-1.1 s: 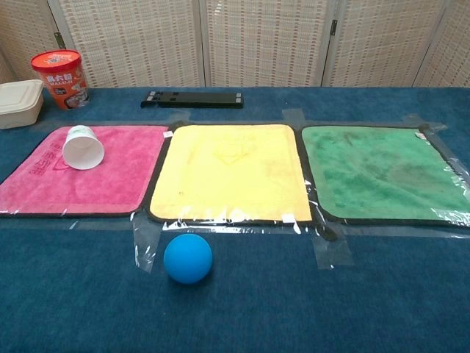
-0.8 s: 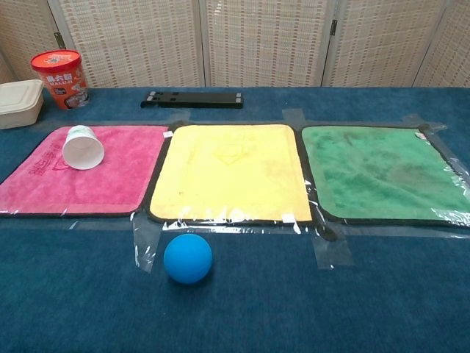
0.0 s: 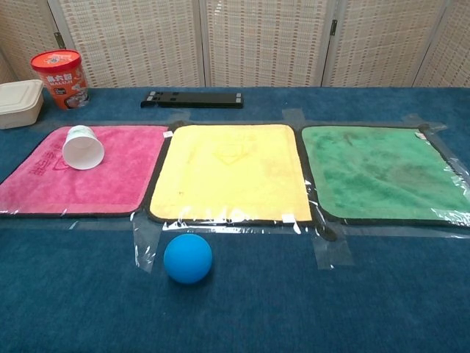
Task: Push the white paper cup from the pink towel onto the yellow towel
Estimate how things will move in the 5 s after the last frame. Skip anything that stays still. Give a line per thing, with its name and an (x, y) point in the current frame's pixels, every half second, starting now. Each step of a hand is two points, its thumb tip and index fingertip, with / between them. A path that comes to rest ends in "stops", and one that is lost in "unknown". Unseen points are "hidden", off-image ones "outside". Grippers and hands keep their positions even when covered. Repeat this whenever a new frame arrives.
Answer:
white paper cup: (83, 148) (83, 148) (83, 148) (83, 148) (83, 148) (102, 150) (133, 154) (176, 152) (131, 154) (124, 154) (165, 162)
robot hand: outside (15, 149)/(48, 104) (42, 146)/(68, 111) (48, 141)/(77, 104) (60, 141)/(93, 105) (83, 142)/(116, 107) (115, 146)/(148, 108) (150, 146)/(184, 107) (125, 129)/(160, 93) (110, 138)/(145, 103) (140, 149)/(174, 113)

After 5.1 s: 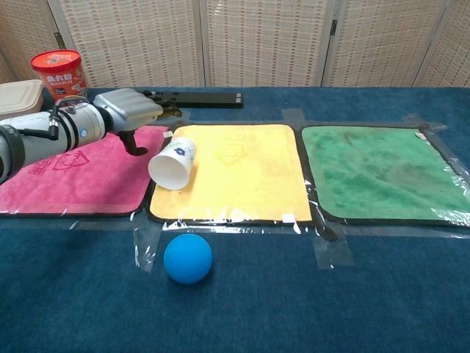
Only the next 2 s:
white paper cup: (173, 163) (235, 165) (253, 161) stops
robot hand: (145, 151)/(180, 115) (162, 152)/(197, 113) (148, 126)/(177, 84) (95, 95)/(115, 49) outside

